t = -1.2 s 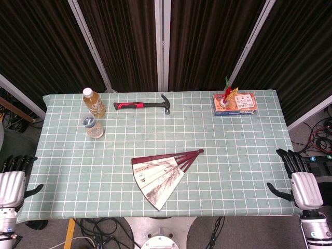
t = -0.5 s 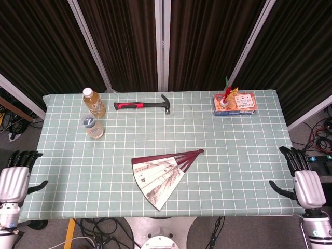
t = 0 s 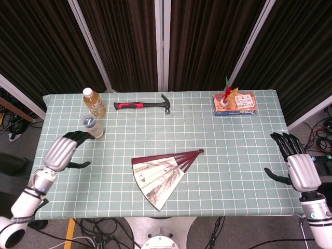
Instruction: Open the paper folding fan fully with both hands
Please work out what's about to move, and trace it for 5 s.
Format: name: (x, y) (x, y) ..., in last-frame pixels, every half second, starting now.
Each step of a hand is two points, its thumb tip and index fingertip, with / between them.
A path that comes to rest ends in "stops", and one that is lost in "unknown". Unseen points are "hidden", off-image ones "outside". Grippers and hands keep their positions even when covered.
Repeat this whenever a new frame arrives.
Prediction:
paper folding fan with dark red ribs: (162, 174) (162, 174) (162, 174) (162, 174) (162, 174) (163, 175) (162, 175) (156, 169) (150, 153) (151, 138) (159, 140)
left robot hand: (90, 163)/(95, 138) (132, 162)/(144, 142) (145, 159)/(157, 144) (155, 162)/(164, 148) (158, 164)/(166, 151) (160, 165)/(167, 153) (161, 163)/(166, 154) (156, 157)/(158, 149) (148, 145)/(147, 139) (142, 135)/(139, 130) (147, 136)/(143, 131)
right robot hand: (265, 168)/(270, 135) (261, 167)/(265, 133) (262, 167)/(266, 134) (263, 168)/(267, 134) (264, 168)/(269, 135) (266, 168)/(271, 135) (267, 168)/(273, 135) (263, 169)/(268, 136) (246, 169)/(246, 138) (219, 163)/(214, 138) (192, 149)/(191, 128)

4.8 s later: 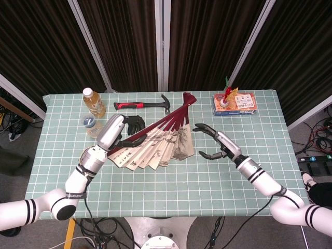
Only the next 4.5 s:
paper folding fan with dark red ribs: (158, 140) (161, 141) (158, 138) (165, 135) (169, 135) (171, 139) (181, 143) (182, 150) (179, 153) (178, 153)
left robot hand: (146, 135)/(143, 130) (148, 137)/(145, 132) (137, 137)/(134, 132) (131, 143)/(130, 137) (126, 150)/(130, 143) (127, 156)/(134, 147) (128, 161)/(140, 146) (127, 164)/(143, 141) (111, 154)/(117, 124) (71, 158)/(68, 127)
right robot hand: (199, 152)/(192, 130) (182, 144)/(190, 126) (185, 136)/(186, 124) (197, 132)/(196, 124) (207, 136)/(205, 130) (213, 145)/(210, 137) (217, 156)/(209, 138) (218, 167)/(211, 137) (225, 167)/(219, 134) (252, 166)/(254, 135)

